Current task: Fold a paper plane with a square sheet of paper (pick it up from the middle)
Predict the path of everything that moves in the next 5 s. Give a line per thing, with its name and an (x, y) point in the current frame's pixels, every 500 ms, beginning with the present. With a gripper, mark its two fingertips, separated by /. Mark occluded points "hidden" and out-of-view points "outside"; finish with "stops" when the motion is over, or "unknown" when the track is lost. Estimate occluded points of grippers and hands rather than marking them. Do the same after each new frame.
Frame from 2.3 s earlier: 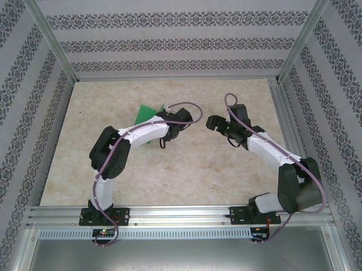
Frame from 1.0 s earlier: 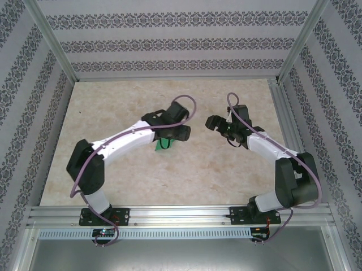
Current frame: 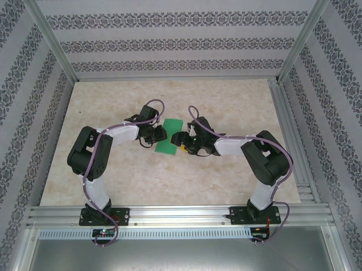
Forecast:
robot's left gripper: (162, 139)/(165, 138) (160, 135)/(164, 134) (164, 135)/(167, 134) (167, 141)/(169, 140) (167, 141)/(169, 140) (167, 141)/(169, 140) (166, 139)/(168, 137) (162, 144)/(165, 143) (160, 146)/(162, 145) (161, 148)/(163, 147) (161, 149)/(163, 148)
robot's right gripper: (171, 142)/(180, 148) (169, 143)/(175, 147) (175, 148)/(175, 148) (176, 150)/(178, 151) (179, 154)/(181, 155) (173, 144)/(173, 144) (170, 144)/(171, 144) (169, 143)/(170, 143) stops

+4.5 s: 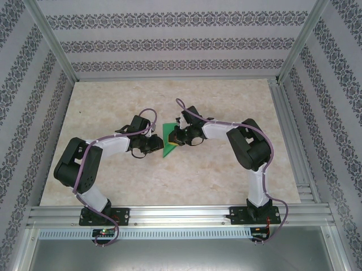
robot's left gripper: (161, 148)/(163, 147) (161, 149)/(163, 148) (161, 149)/(163, 148) (163, 150)/(165, 150) (163, 150)/(165, 149) (165, 150)/(167, 149) (164, 151)/(165, 150) (161, 144)/(163, 143) (164, 143)/(166, 142) stops

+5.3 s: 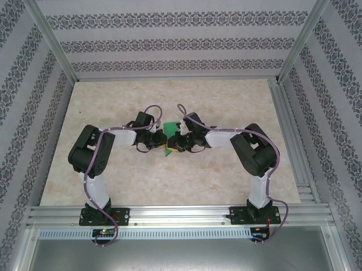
robot's right gripper: (166, 148)/(168, 149) (166, 151)/(168, 152) (167, 152)/(168, 153) (166, 152)/(168, 152) (164, 154)/(166, 154) (165, 155)/(166, 155) (164, 156)/(166, 157) (168, 146)/(172, 147) (172, 143)/(174, 144) (175, 146)/(176, 146) (172, 141)/(174, 141)

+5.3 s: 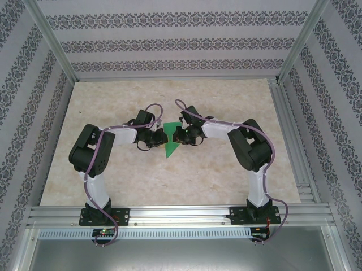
robot's left gripper: (167, 142)/(168, 142) (169, 142)/(172, 141) (170, 151)/(172, 150) (169, 152)/(170, 151) (169, 152)/(170, 152) (170, 152)/(170, 152) (169, 152)/(170, 152) (167, 150)/(170, 150) (165, 145)/(168, 144) (164, 144)/(167, 143) (160, 141)/(168, 138)
robot's right gripper: (174, 141)/(175, 142) (174, 142)/(176, 143) (175, 142)/(176, 142) (177, 140)/(178, 141) (185, 130)/(187, 131) (173, 141)/(174, 142) (181, 139)/(181, 140) (182, 132)/(188, 134) (177, 139)/(184, 142) (175, 141)/(178, 142) (179, 136)/(180, 136)

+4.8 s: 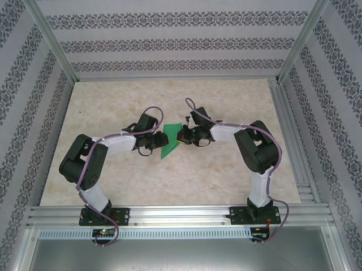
green paper sheet: (171, 139) (185, 129) (186, 132) (186, 135) (187, 137) (188, 137) (187, 138) stops
robot's left gripper: (163, 143)/(167, 142) (157, 136)/(169, 134) (162, 134)/(176, 137) (173, 141)/(182, 148) (177, 142)/(183, 148) (180, 143)/(181, 144) stops
robot's right gripper: (176, 140)/(177, 140) (186, 127)/(187, 127) (189, 134)/(189, 134) (190, 137)/(190, 138) (188, 137)/(188, 137) (189, 134)/(193, 139) (192, 133)/(195, 137) (187, 136)/(191, 139) (187, 138)/(191, 141) stops

